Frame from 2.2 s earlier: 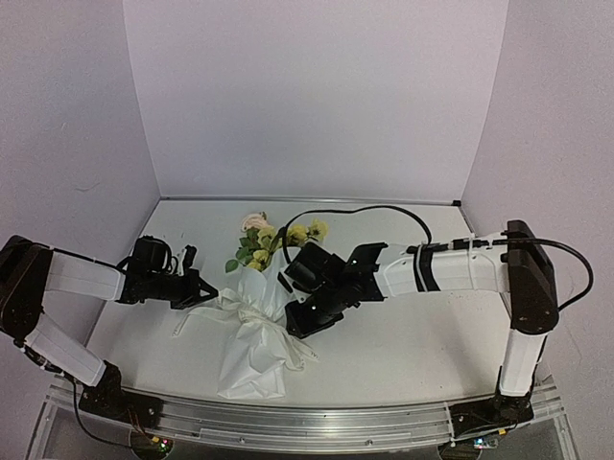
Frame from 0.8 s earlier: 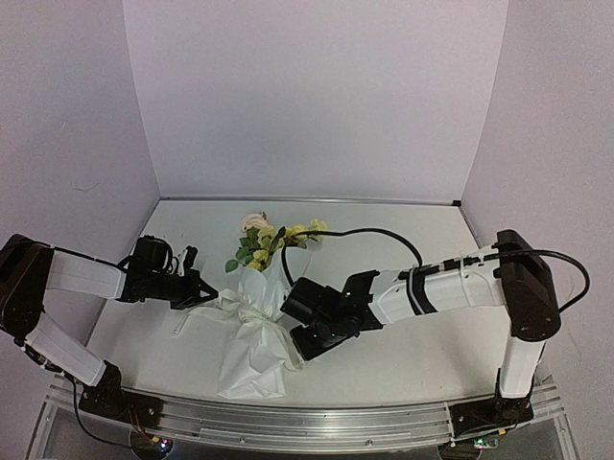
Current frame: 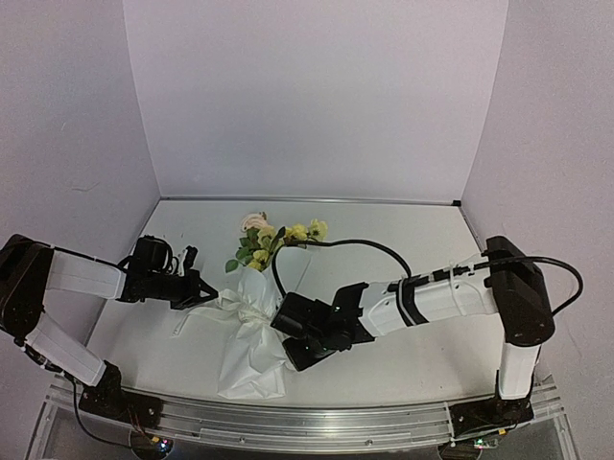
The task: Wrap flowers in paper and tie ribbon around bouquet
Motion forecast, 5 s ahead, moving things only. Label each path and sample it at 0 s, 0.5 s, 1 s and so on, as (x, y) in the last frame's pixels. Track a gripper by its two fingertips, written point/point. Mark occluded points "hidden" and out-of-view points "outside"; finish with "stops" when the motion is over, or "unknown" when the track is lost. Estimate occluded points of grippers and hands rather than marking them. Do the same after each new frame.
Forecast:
left gripper: (218, 291)/(217, 295) (216, 287)/(215, 290) (213, 284)/(212, 287) (210, 288)/(209, 292) (204, 292)/(203, 297) (204, 290)/(203, 295) (204, 289)/(203, 293) (210, 291)/(205, 300) (216, 295)/(208, 310) (224, 294)/(215, 311) (227, 295)/(219, 306)
right gripper: (294, 365)/(298, 371) (292, 359)/(296, 363) (293, 352)/(297, 356) (305, 344)/(309, 348) (315, 346)/(319, 350) (315, 345)/(319, 349) (314, 345)/(319, 349) (307, 344)/(314, 350) (298, 342)/(307, 352) (297, 344)/(307, 355) (293, 352)/(303, 362)

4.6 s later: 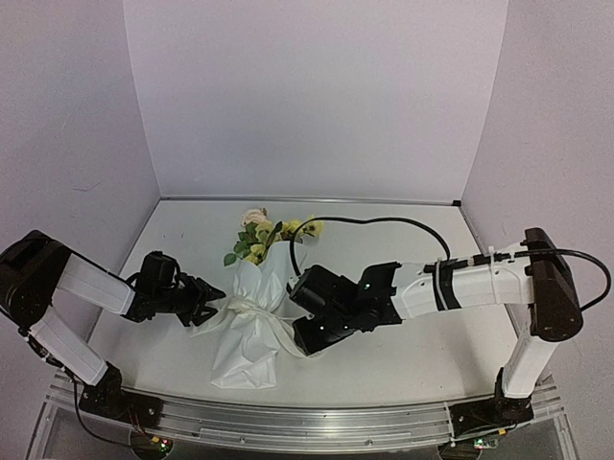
cream ribbon: (255, 318) (253, 317) (251, 315) (248, 313) (246, 313) (243, 315) (242, 318) (247, 322) (252, 326) (256, 329) (258, 330)
left gripper: (226, 294)/(218, 310) (227, 295)/(220, 304) (226, 286)/(222, 292) (223, 281)/(221, 285) (219, 282)/(218, 286) (214, 285)/(213, 290) (210, 289)/(208, 294) (208, 293)/(204, 300) (206, 298)/(199, 307) (203, 268)/(195, 279) (197, 218)/(188, 235)
right gripper: (297, 345)/(307, 356) (292, 354)/(302, 363) (290, 358)/(296, 364) (290, 358)/(294, 363) (295, 358)/(299, 362) (297, 359)/(301, 363) (301, 359)/(304, 363) (313, 359)/(316, 363) (325, 359)/(329, 363) (326, 345)/(332, 355) (348, 286)/(354, 301)

